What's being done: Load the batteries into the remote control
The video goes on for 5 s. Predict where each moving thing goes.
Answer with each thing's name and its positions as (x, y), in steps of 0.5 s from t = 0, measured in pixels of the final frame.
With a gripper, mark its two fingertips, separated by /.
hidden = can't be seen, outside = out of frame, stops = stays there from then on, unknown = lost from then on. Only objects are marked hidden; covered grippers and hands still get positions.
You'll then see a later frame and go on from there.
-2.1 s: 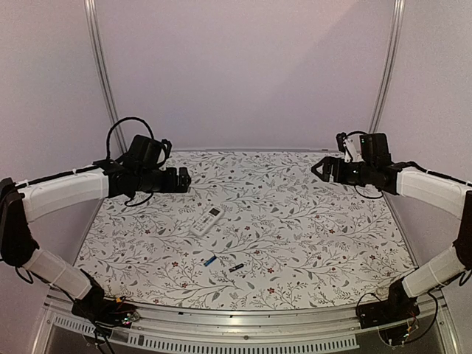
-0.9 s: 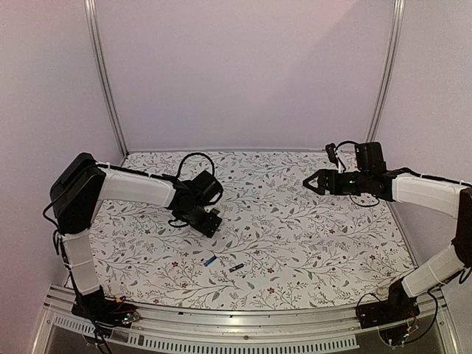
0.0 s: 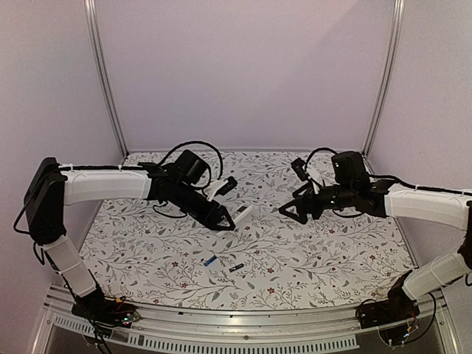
white remote control: (237, 217) (242, 236) (242, 266) (241, 264) (244, 260) (252, 238) (260, 216) (255, 221) (258, 223) (262, 209) (259, 189)
robot's left gripper: (225, 223)/(233, 228) (235, 241)/(236, 243) (238, 270)/(232, 273) (240, 268)/(233, 270) (244, 269)/(237, 269) (237, 241)/(228, 248) (196, 190)/(210, 221) (230, 207)/(237, 241) (242, 220)/(244, 238) (245, 213)/(254, 228) (247, 197)/(261, 208)
robot's right gripper: (280, 211)/(293, 195) (269, 249)/(274, 215) (270, 273)/(268, 242) (267, 277)/(263, 252) (264, 272)/(261, 256) (263, 264)/(262, 255) (270, 219)/(273, 216) (265, 222)/(266, 222) (265, 228)/(266, 228) (257, 204)/(264, 205) (256, 175)/(260, 180)

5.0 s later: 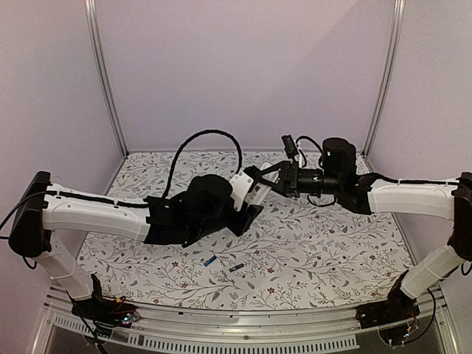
white remote control: (259, 189) (257, 188) (258, 188) (258, 189) (258, 207) (258, 234) (256, 237) stops
robot's left gripper: (247, 197)/(261, 208) (246, 197)/(260, 206) (247, 196)/(262, 204) (246, 196)/(266, 208) (228, 191)/(247, 223) (239, 220)/(240, 241) (249, 230)/(248, 248) (251, 235)/(249, 253) (253, 234)/(251, 251) (251, 231)/(249, 247) (249, 226)/(248, 243)
robot's right gripper: (256, 177)/(261, 182) (255, 165)/(258, 171) (253, 166)/(256, 172) (254, 171)/(255, 174) (255, 184)/(256, 187) (251, 211)/(253, 214) (246, 216)/(248, 219) (243, 218)/(246, 220) (242, 218)/(245, 221) (242, 218)/(244, 221) (244, 215)/(247, 218)

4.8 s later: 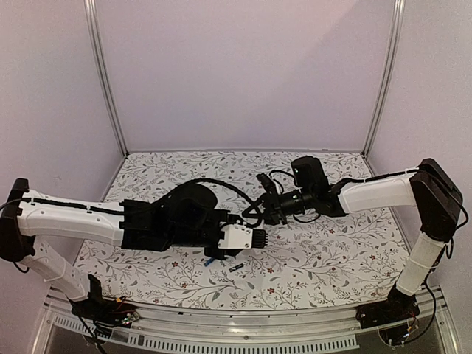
white remote control: (251, 237) (254, 232) (265, 217) (274, 229) (279, 237) (283, 236) (283, 237) (285, 235) (287, 234) (285, 232) (283, 227)
blue battery: (210, 260) (210, 260) (210, 260) (210, 260) hidden hidden hidden hidden hidden (224, 242) (224, 242)
robot's left gripper: (250, 226)/(249, 243) (248, 227)/(247, 244) (241, 216)/(243, 239) (217, 224)/(227, 240) (231, 262)/(236, 275) (221, 249)/(228, 260) (203, 252)/(211, 262) (208, 259)/(211, 264) (215, 248)/(216, 250) (230, 237)/(229, 238) (226, 233)/(222, 245)
robot's right gripper: (243, 216)/(246, 219) (248, 209)/(250, 212) (258, 198)/(260, 202) (271, 209)/(273, 213) (276, 217)/(278, 220) (279, 215)/(281, 218) (279, 216)/(281, 219) (280, 216)/(282, 219) (285, 213)/(287, 216) (283, 213)/(284, 216) (282, 211)/(283, 214)

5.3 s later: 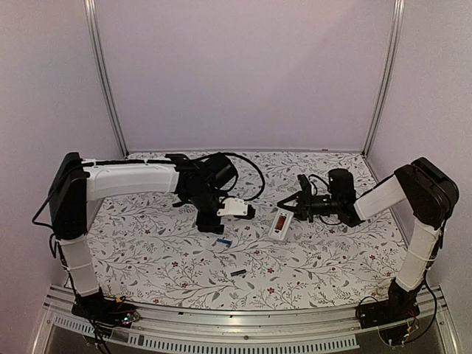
white remote control: (281, 223) (282, 218) (287, 215) (294, 214) (296, 216) (296, 217) (296, 217) (296, 217) (296, 219) (292, 226) (282, 233)
robot's left gripper: (223, 213)/(221, 234) (180, 159)/(208, 180) (184, 209)/(213, 195) (207, 239)/(223, 227) (215, 248)/(226, 239) (218, 245)/(227, 238) (221, 242)/(223, 241) (223, 237)/(225, 237) (221, 239)/(227, 240) (222, 239)/(224, 239) (251, 221)/(253, 221)
robot's right gripper: (279, 205)/(280, 208) (279, 197)/(280, 200) (285, 195)/(286, 199) (294, 197)/(295, 200) (295, 197)/(296, 200) (295, 198)/(296, 201) (295, 198)/(297, 201) (295, 198)/(297, 201) (296, 201)/(297, 204) (293, 206)/(295, 209) (279, 217)/(281, 220)

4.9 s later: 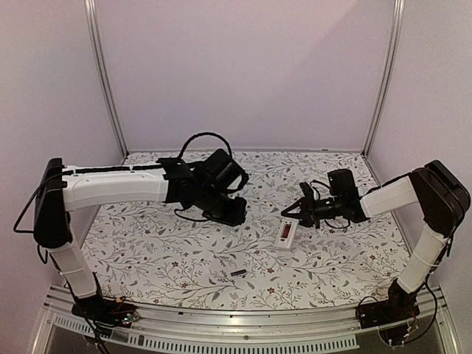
white remote control: (286, 232) (269, 236) (266, 234) (264, 235) (262, 235) (260, 236) (257, 237) stops
blue battery: hidden (267, 233) (263, 235) (261, 236) (260, 237) (258, 237) (255, 235) stops
robot's left gripper: (241, 220)/(243, 221) (263, 235)/(265, 235) (259, 243)/(261, 242) (256, 243)/(258, 242) (255, 242)/(257, 242) (253, 240)/(256, 240) (252, 235)/(255, 235) (251, 236)/(253, 236) stops
robot's right gripper: (283, 214)/(285, 218) (265, 217)/(267, 220) (261, 215)/(263, 219) (259, 217)/(261, 221) (257, 218)/(260, 221) (256, 218)/(258, 221) (253, 218)/(255, 222) stops

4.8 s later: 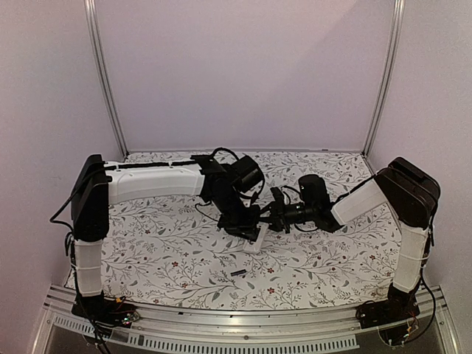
robot's left gripper: (249, 238)/(256, 238) (247, 231)/(257, 231) (236, 214)/(246, 216) (244, 212)/(249, 229) (257, 242)/(256, 254) (263, 243)/(261, 252) (263, 247)/(261, 255) (262, 248)/(261, 252) (262, 249)/(262, 250) (266, 235)/(265, 245) (251, 209)/(259, 221)

